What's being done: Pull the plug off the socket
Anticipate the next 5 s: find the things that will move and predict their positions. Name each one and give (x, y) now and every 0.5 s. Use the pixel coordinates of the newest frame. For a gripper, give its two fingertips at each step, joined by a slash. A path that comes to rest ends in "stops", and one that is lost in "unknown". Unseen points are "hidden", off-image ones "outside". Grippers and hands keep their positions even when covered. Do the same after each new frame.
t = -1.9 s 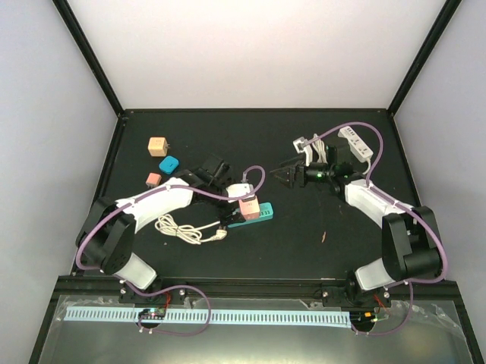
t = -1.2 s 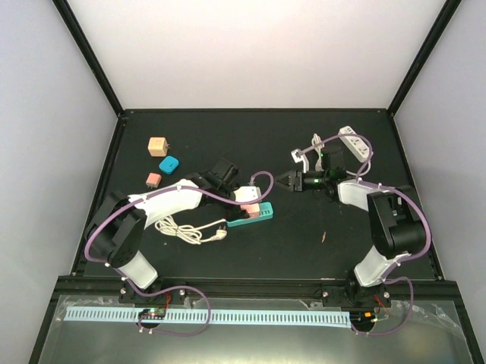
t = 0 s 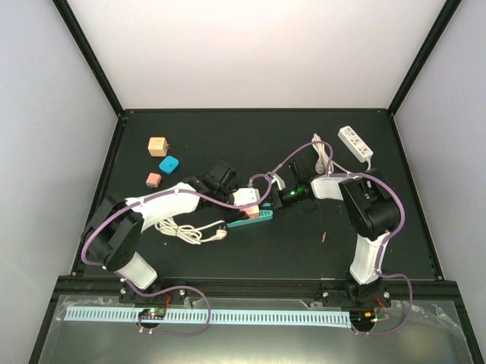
pink cube plug: (249, 208) (248, 209) (245, 212) (245, 213) (244, 214) (242, 205) (217, 182) (191, 181) (184, 185) (182, 186) (178, 185)
left gripper: (249, 218)/(246, 200) (248, 218)/(245, 201) (242, 223)/(245, 205) (243, 222)/(244, 204) (242, 223)/(243, 204) (242, 214)/(241, 196) (216, 190)/(218, 174) (193, 187)/(190, 175) (187, 189)/(184, 178) (186, 188)/(182, 177) (183, 186)/(178, 176)

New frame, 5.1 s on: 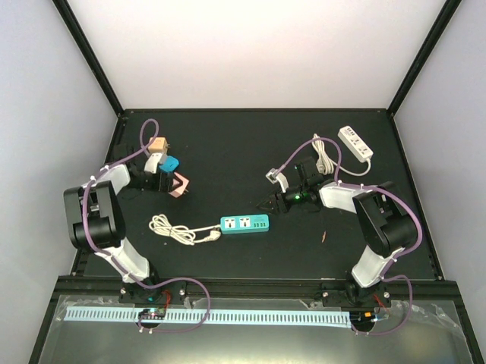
teal power strip with white cord: (245, 224) (245, 224) (245, 224) (245, 224) (245, 224) (249, 222) (279, 211) (303, 198) (311, 186) (314, 181) (314, 180)
left gripper: (182, 185)/(177, 175) (174, 183)/(171, 172) (166, 182)/(170, 168) (159, 173)/(163, 160) (137, 161)/(141, 148) (137, 161)/(142, 148) (138, 161)/(143, 148) (140, 162)/(145, 148) (142, 162)/(147, 149) (153, 160)/(158, 148) (177, 158)/(184, 146)
right gripper: (256, 207)/(260, 201) (254, 210)/(254, 204) (248, 219)/(238, 212) (228, 237)/(223, 223) (216, 243)/(214, 226) (219, 241)/(216, 229) (247, 223)/(244, 211) (270, 199)/(271, 188) (282, 174)/(288, 165) (285, 163)/(290, 154) (283, 154)/(282, 142)

